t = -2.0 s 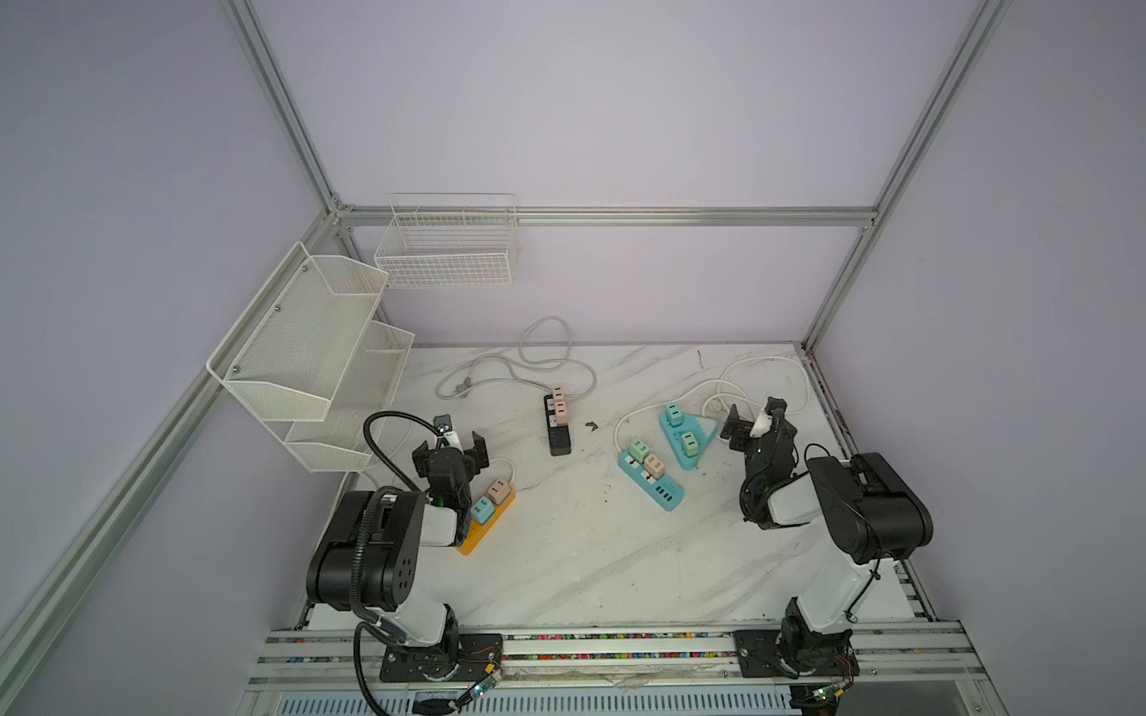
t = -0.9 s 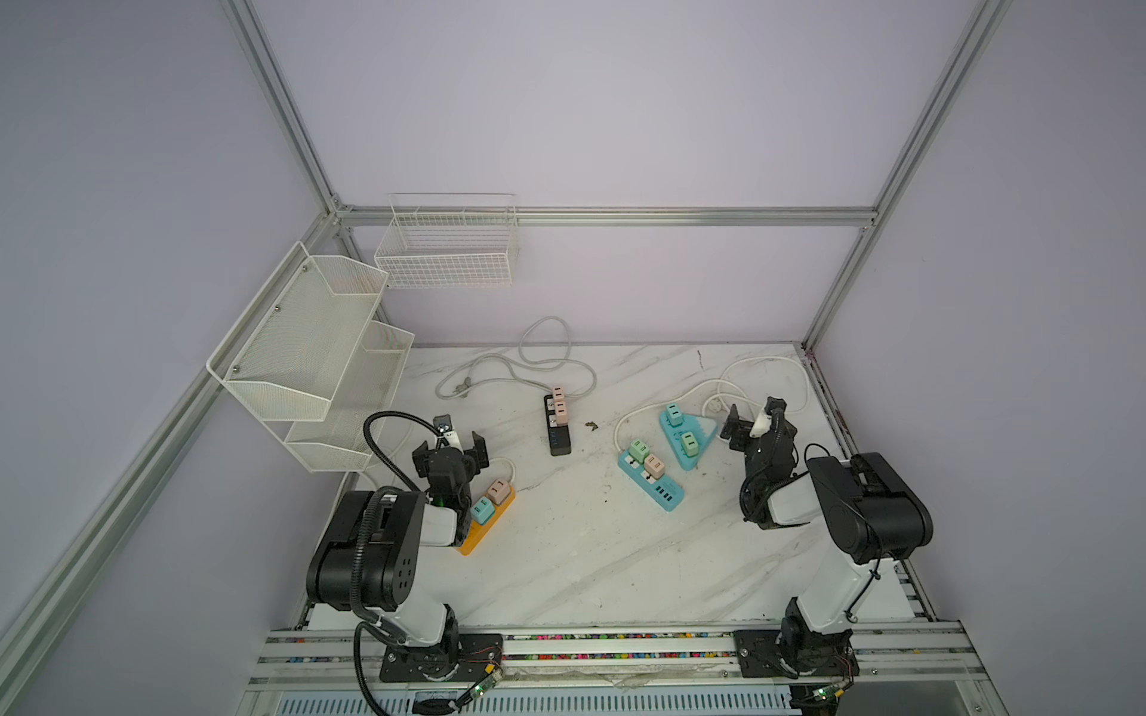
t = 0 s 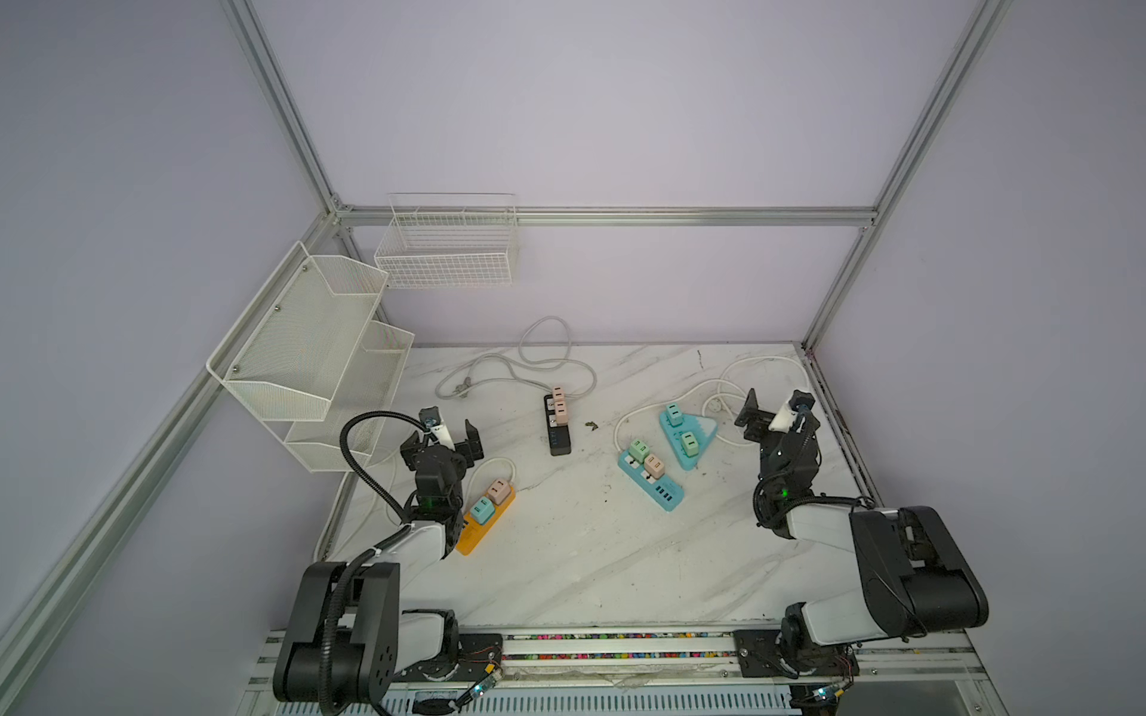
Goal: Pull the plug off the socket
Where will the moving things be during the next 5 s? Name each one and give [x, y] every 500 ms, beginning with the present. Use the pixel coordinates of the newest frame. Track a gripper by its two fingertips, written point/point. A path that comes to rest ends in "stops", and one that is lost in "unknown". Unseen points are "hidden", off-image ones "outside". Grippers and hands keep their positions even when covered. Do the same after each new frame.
black power strip: [557, 424] [557, 424] [557, 424] [557, 424] [557, 424] hidden hidden hidden hidden [596, 473] [596, 476]
pink plug: [559, 397] [559, 397] [559, 397] [559, 397] [559, 397] hidden hidden hidden hidden [603, 442] [606, 446]
robot's left gripper: [420, 431]/[466, 422] [419, 436]/[462, 417] [448, 456]/[483, 434] [494, 458]/[530, 442] [537, 436]/[577, 427] [542, 445]/[579, 443] [550, 444]/[578, 444] [555, 443]/[575, 443] [565, 448]/[584, 450] [579, 478]/[599, 482] [581, 497]/[601, 503]
robot's right gripper: [750, 391]/[795, 401] [759, 377]/[797, 396] [733, 390]/[767, 409] [652, 398]/[691, 409] [614, 429]/[653, 433] [609, 432]/[647, 434] [615, 417]/[652, 421] [617, 411]/[655, 417] [624, 408]/[662, 415] [637, 405]/[674, 414] [637, 407]/[674, 416]

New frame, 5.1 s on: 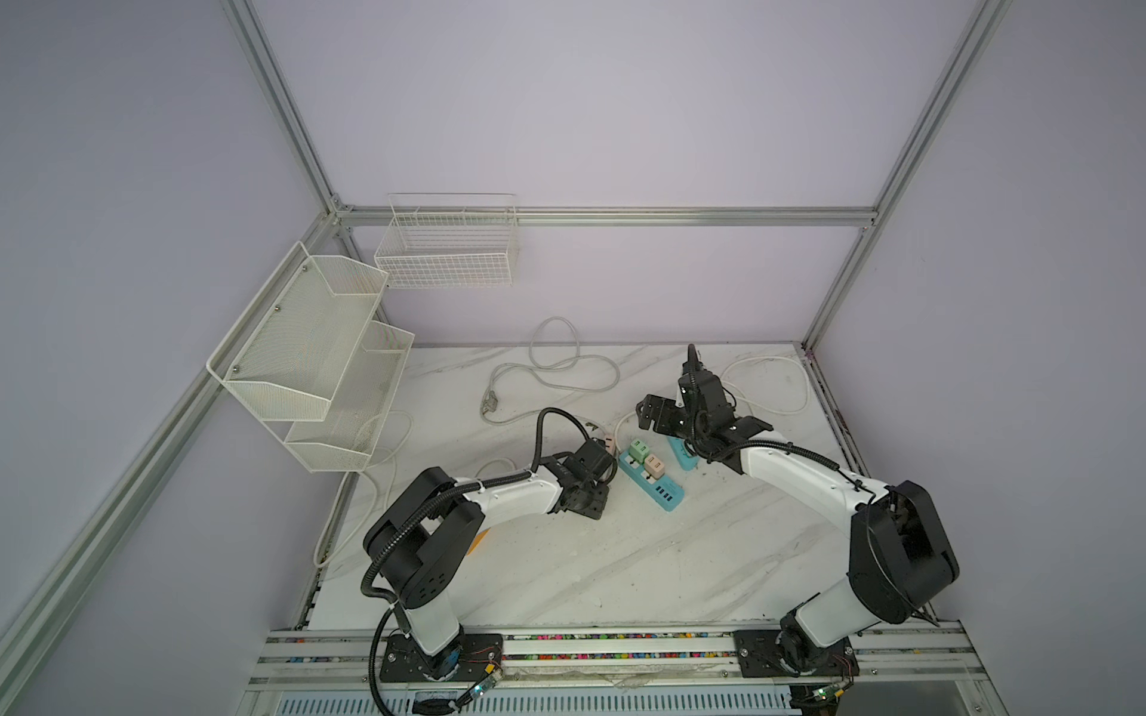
robot's left gripper: [581, 497]/[601, 503] [576, 493]/[606, 504] [570, 479]/[599, 483] [572, 478]/[592, 474] [574, 490]/[589, 486] stops
robot's right gripper: [637, 407]/[674, 416] [635, 404]/[672, 412] [609, 424]/[648, 428] [590, 459]/[625, 462] [593, 462]/[618, 465] [590, 463]/[613, 467] stops

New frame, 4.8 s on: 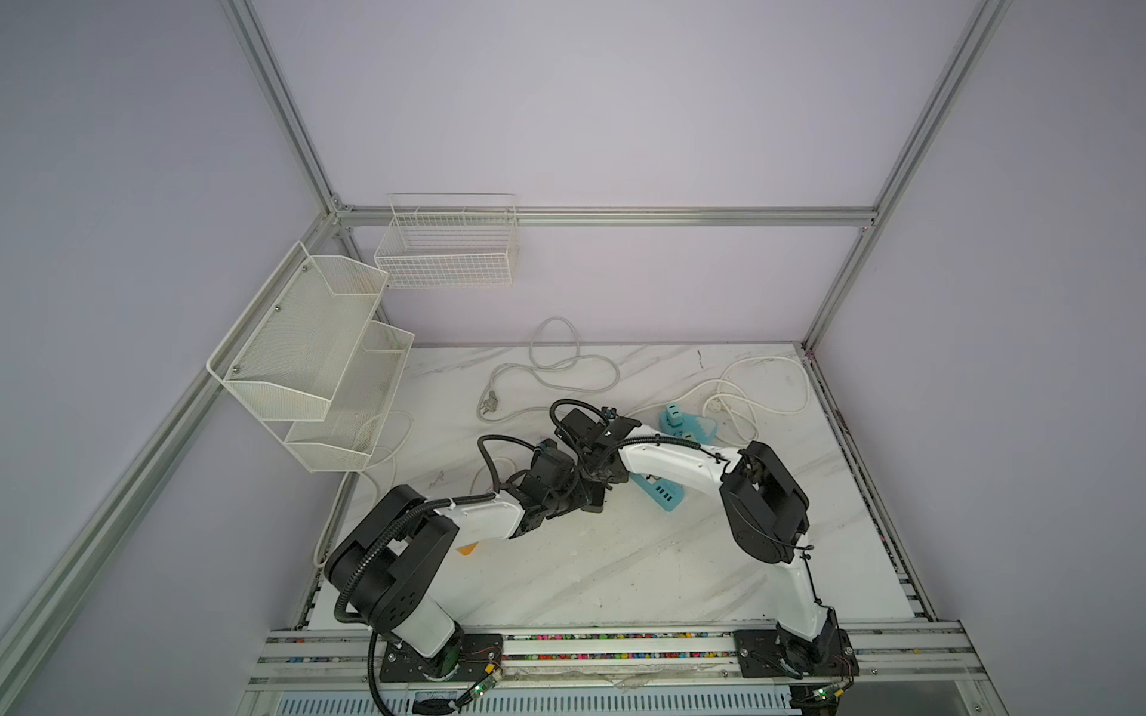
robot's left gripper: [579, 499]/[592, 493] [579, 500]/[592, 494] [579, 501]/[592, 495] [585, 505]/[598, 500] [567, 501]/[581, 496] [556, 474]/[571, 468] [526, 475]/[546, 468] [506, 476]/[529, 467] stops
robot's right gripper: [594, 469]/[607, 470] [594, 468]/[607, 470] [594, 468]/[607, 469] [601, 471]/[613, 473] [597, 461]/[611, 463] [594, 443]/[607, 445] [551, 426]/[563, 427] [526, 434]/[537, 435] [519, 440]/[529, 440] [524, 440]/[535, 441] [525, 433]/[544, 435]

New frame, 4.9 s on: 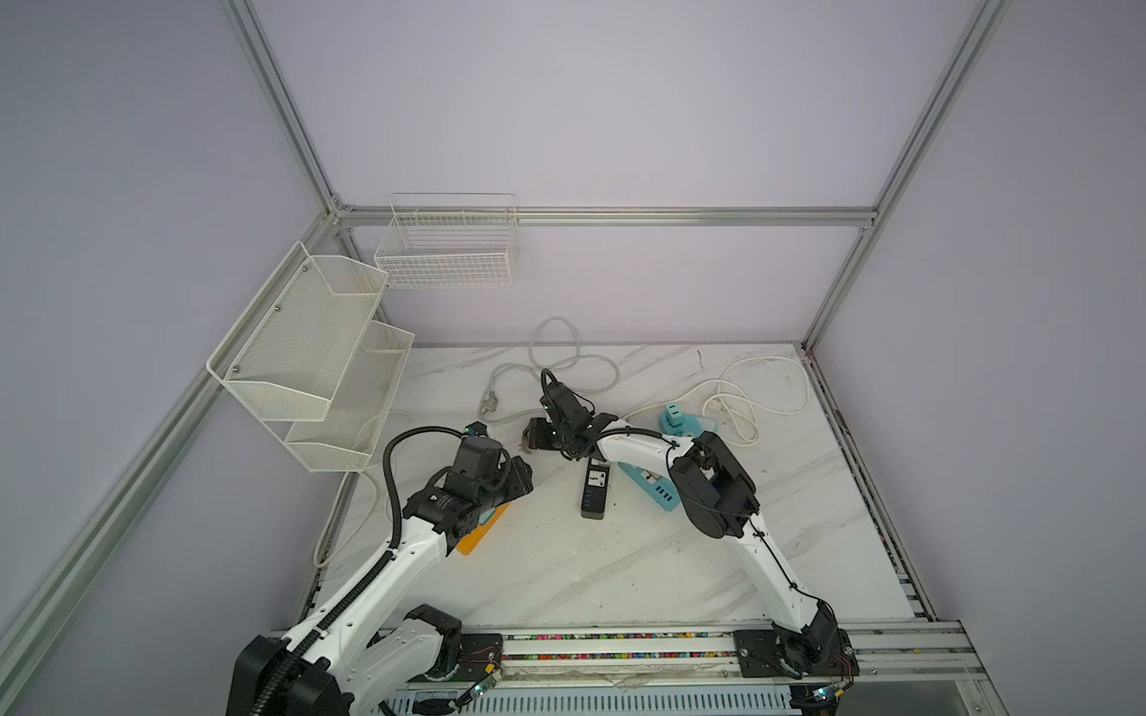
robot's left gripper: [506, 479]/[530, 469] [509, 479]/[535, 469] [526, 470]/[551, 459] [553, 479]/[579, 470] [565, 481]/[588, 473] [573, 491]/[592, 483] [578, 496]/[596, 489] stops
robot's right gripper: [523, 434]/[541, 436] [530, 424]/[554, 425] [550, 398]/[580, 399] [582, 436]/[615, 437] [589, 446]/[622, 448] [593, 451]/[619, 454] [592, 453]/[616, 456] stops

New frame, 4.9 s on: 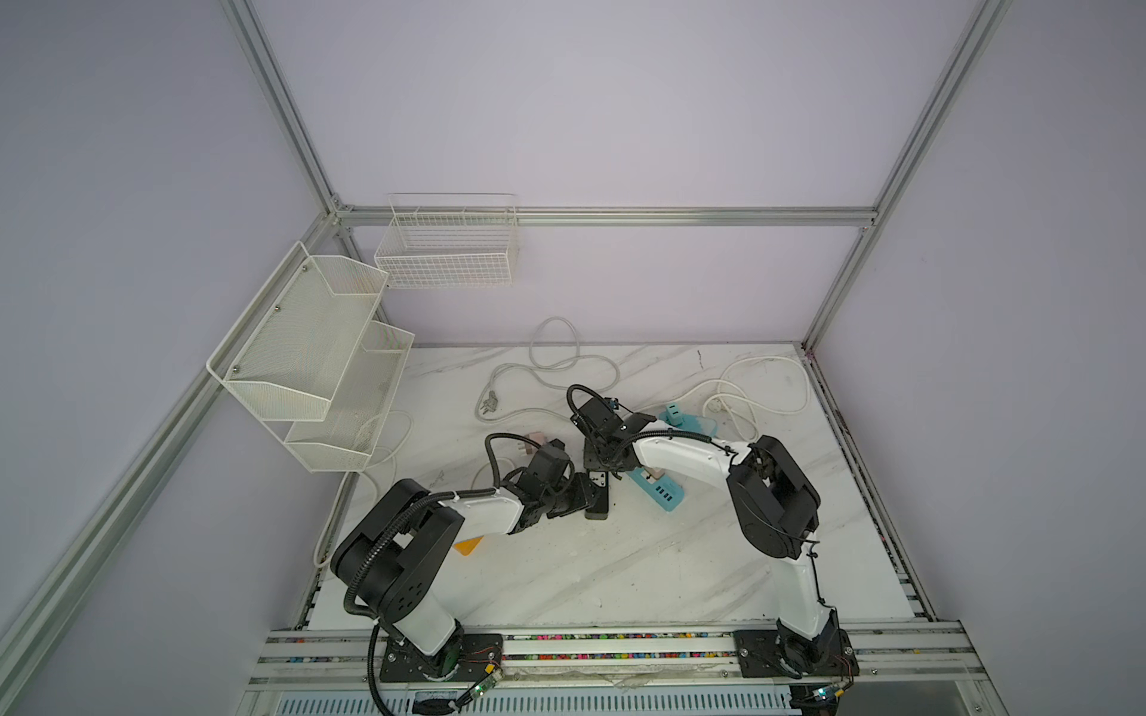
robot's right gripper: [596, 457]/[609, 458] [597, 456]/[609, 457] [597, 456]/[610, 456] [596, 456]/[609, 456] [595, 456]/[607, 456] [595, 455]/[608, 455] [598, 454]/[610, 454] [599, 453]/[611, 453] [599, 453]/[611, 453] [599, 440]/[612, 440] [604, 425]/[616, 426]

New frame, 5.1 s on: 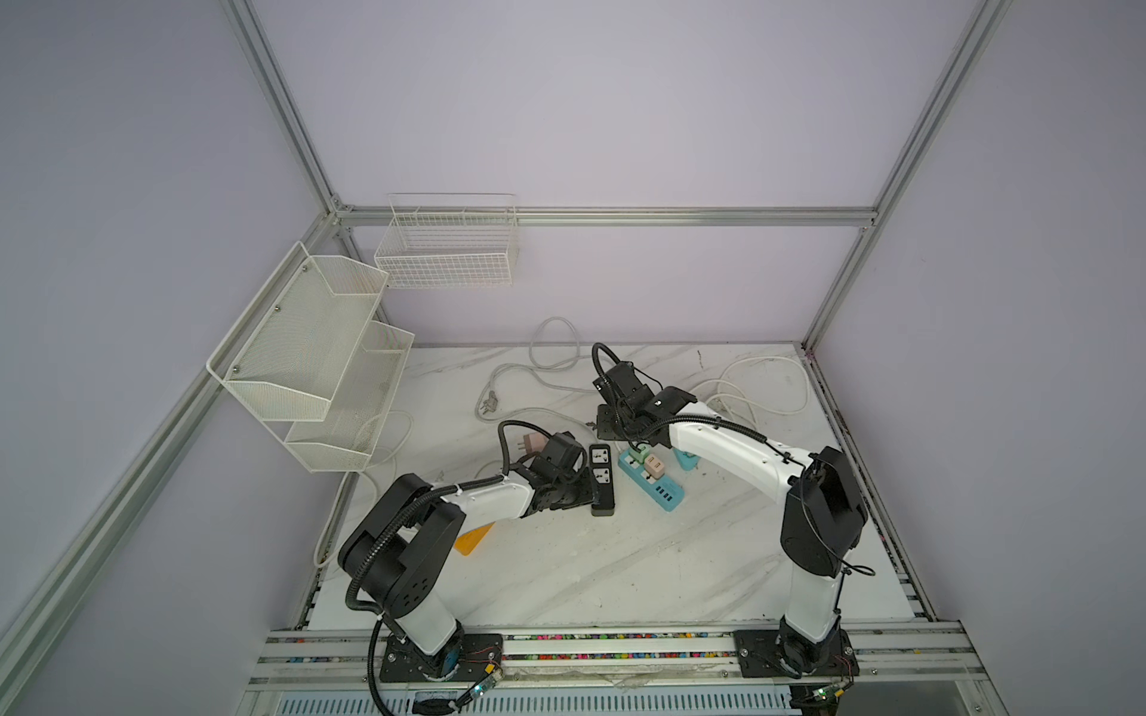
robot's left gripper: [587, 493]/[601, 490] [558, 456]/[578, 452] [522, 468]/[547, 463] [512, 475]/[539, 468] [510, 479]/[537, 471] [511, 480]/[538, 472] [512, 480]/[540, 472] [520, 481]/[551, 471] [547, 490]/[579, 480] [568, 506]/[602, 499] [578, 504]/[613, 498]
robot's right gripper: [605, 424]/[618, 424] [590, 424]/[602, 425] [566, 457]/[577, 458] [552, 461]/[562, 463] [544, 458]/[554, 460] [540, 457]/[558, 460] [540, 451]/[566, 455] [541, 427]/[574, 430] [592, 422]/[631, 425] [630, 459]/[673, 458] [642, 483]/[683, 479]

